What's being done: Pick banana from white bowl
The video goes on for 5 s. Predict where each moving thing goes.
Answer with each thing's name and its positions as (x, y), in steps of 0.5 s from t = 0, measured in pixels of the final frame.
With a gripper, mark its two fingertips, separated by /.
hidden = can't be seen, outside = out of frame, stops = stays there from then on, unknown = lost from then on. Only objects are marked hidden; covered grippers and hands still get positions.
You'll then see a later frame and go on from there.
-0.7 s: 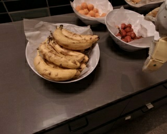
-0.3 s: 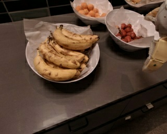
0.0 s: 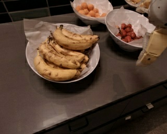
robot gripper: (139, 65)/(137, 10) (120, 56)/(122, 3) (108, 51)/(108, 1) (101, 48)/(99, 0) (97, 50)/(92, 3) (93, 52)/(84, 8) (89, 50)/(79, 13) (84, 46)/(75, 17) (82, 45)/(74, 19) (83, 46)/(75, 20) (81, 47)/(73, 22)

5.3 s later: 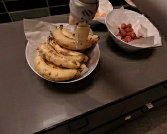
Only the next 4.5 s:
yellow banana: (70, 42) (70, 42) (70, 42) (70, 42) (70, 42) (70, 41) (70, 40) (71, 36) (77, 28) (78, 24)
robot gripper: (79, 49)/(72, 24) (79, 50)/(72, 26) (78, 52)/(73, 29) (78, 52)/(73, 32) (77, 51)/(73, 36) (77, 49)/(74, 38) (77, 47)/(74, 37) (77, 44)/(74, 33) (78, 40)/(75, 27) (77, 37)/(74, 23)

